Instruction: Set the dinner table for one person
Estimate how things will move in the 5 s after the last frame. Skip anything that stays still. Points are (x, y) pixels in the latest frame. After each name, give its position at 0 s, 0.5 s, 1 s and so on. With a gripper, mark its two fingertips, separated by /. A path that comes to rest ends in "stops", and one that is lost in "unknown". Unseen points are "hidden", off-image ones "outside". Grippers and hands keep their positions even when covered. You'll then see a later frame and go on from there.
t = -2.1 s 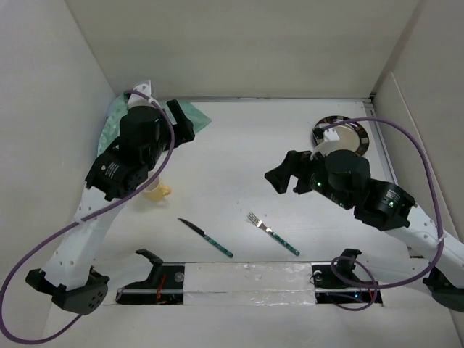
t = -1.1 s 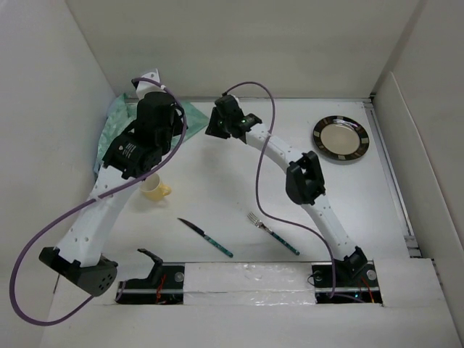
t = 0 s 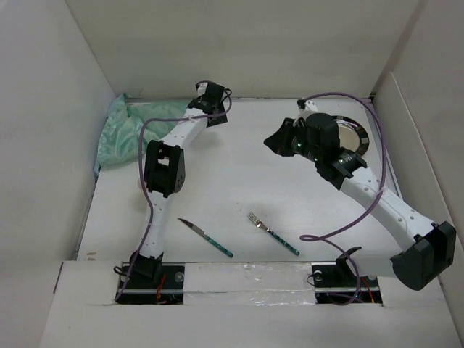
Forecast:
green cloth placemat: (145, 129) (145, 129) (147, 130) (167, 134) (213, 141) (218, 141) (218, 141) (219, 141) (230, 140) (240, 137) (241, 133)
robot's left gripper: (201, 125)/(218, 121) (195, 122)/(212, 120) (201, 126)/(203, 126) (243, 139)/(245, 139) (260, 139)/(276, 144) (179, 153)/(198, 146) (167, 159)/(184, 150) (162, 151)/(180, 143) (188, 147)/(190, 146) (172, 130)/(185, 125) (175, 150)/(188, 142)
robot's right gripper: (264, 141)/(266, 141) (267, 156)/(269, 156) (267, 153)/(269, 153) (285, 140)/(289, 141) (312, 160)/(312, 160) (286, 169)/(296, 175) (281, 164)/(288, 170) (282, 157)/(282, 157) (293, 155)/(293, 155) (300, 162)/(300, 162) (298, 162)/(298, 162)

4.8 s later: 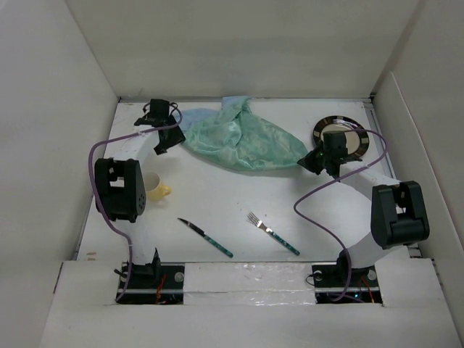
green cloth placemat: (241, 137) (242, 127) (244, 118) (245, 105) (242, 92) (239, 79) (237, 124) (237, 149) (239, 154) stops
robot's left gripper: (167, 150)/(181, 143) (178, 150)/(189, 143) (184, 141)/(185, 140) (147, 60)/(149, 59) (150, 61)/(152, 59) (156, 63)/(158, 61) (167, 155)/(169, 154) (171, 173)/(173, 172) (166, 166)/(173, 161) (172, 121)/(173, 120) (171, 120)/(180, 119)
robot's right gripper: (299, 162)/(299, 162) (298, 162)/(298, 162) (298, 157)/(298, 157) (330, 88)/(330, 88) (322, 68)/(322, 68) (321, 41)/(321, 41) (300, 153)/(300, 153) (303, 172)/(303, 172) (306, 175)/(312, 178) (328, 162)/(328, 162) (351, 154)/(353, 167)

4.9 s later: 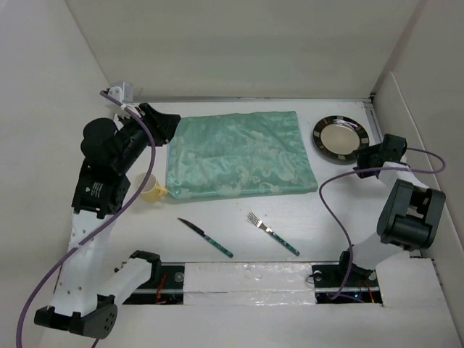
dark-rimmed plate: (341, 138) (340, 137) (344, 134) (323, 110) (272, 119) (234, 148) (230, 154) (231, 157) stops
robot's left gripper: (170, 115)/(178, 114) (174, 130)/(184, 129) (167, 124)/(177, 123) (171, 120)/(183, 118) (167, 128)/(182, 126) (159, 132)/(175, 129) (160, 136)/(175, 132) (155, 122)/(158, 122) (145, 109)/(149, 107) (147, 111)/(154, 109) (160, 118)/(166, 116)
robot's right gripper: (351, 154)/(354, 167) (349, 153)/(350, 164) (352, 144)/(352, 144) (362, 116)/(362, 116) (272, 133)/(272, 133) (259, 147)/(259, 147) (252, 157)/(254, 160) (261, 157)/(269, 162) (213, 169)/(219, 167) (164, 187)/(175, 177) (156, 194)/(166, 185)

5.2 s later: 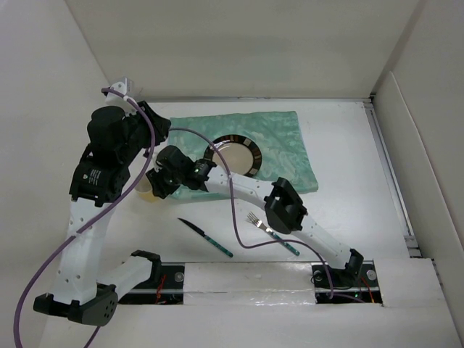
yellow mug: (150, 188) (149, 188) (188, 149) (283, 104) (286, 115) (280, 121) stops
green-handled fork: (273, 233) (273, 233) (273, 233) (273, 233) (273, 233) (273, 233) (273, 233) (273, 233) (272, 234) (265, 234) (238, 209)
robot's left gripper: (163, 122)/(169, 120) (153, 114)/(160, 112) (153, 95)/(167, 92) (222, 99)/(234, 99) (203, 131)/(214, 129) (190, 150)/(201, 147) (189, 143)/(191, 142) (185, 135)/(190, 134) (187, 130)/(192, 130) stops
robot's right gripper: (154, 195)/(160, 189) (153, 193)/(155, 191) (204, 118)/(206, 118) (285, 107)/(288, 108) (287, 116)/(290, 116) (281, 124)/(290, 125) (298, 109)/(298, 109) (281, 213)/(295, 214) (275, 242)/(293, 239) (273, 244)/(273, 244) (235, 212)/(236, 211)

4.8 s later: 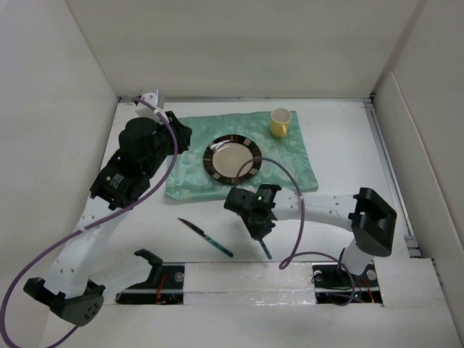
green-handled fork: (255, 231) (205, 168) (194, 158) (193, 163) (196, 164) stops
green-handled knife: (206, 237) (206, 237) (206, 237) (206, 237) (206, 237) (206, 237) (205, 236) (216, 225) (245, 186) (272, 150) (272, 156)
robot's left gripper: (184, 129)/(190, 128) (180, 132)/(186, 131) (182, 134)/(188, 134) (183, 137)/(189, 137) (183, 134)/(189, 133) (179, 126)/(184, 125) (178, 128)/(183, 127) (174, 128)/(181, 127) (182, 129)/(188, 128) (186, 135)/(193, 134) (183, 132)/(196, 130)
robot's right gripper: (259, 236)/(260, 236) (192, 159)/(193, 158) (195, 166)/(196, 166) (192, 169)/(195, 169) (199, 166)/(199, 166) (209, 256)/(220, 244) (211, 248)/(219, 239) (216, 230)/(217, 230) (262, 156)/(263, 156) (273, 158)/(274, 158) (267, 155)/(281, 155)

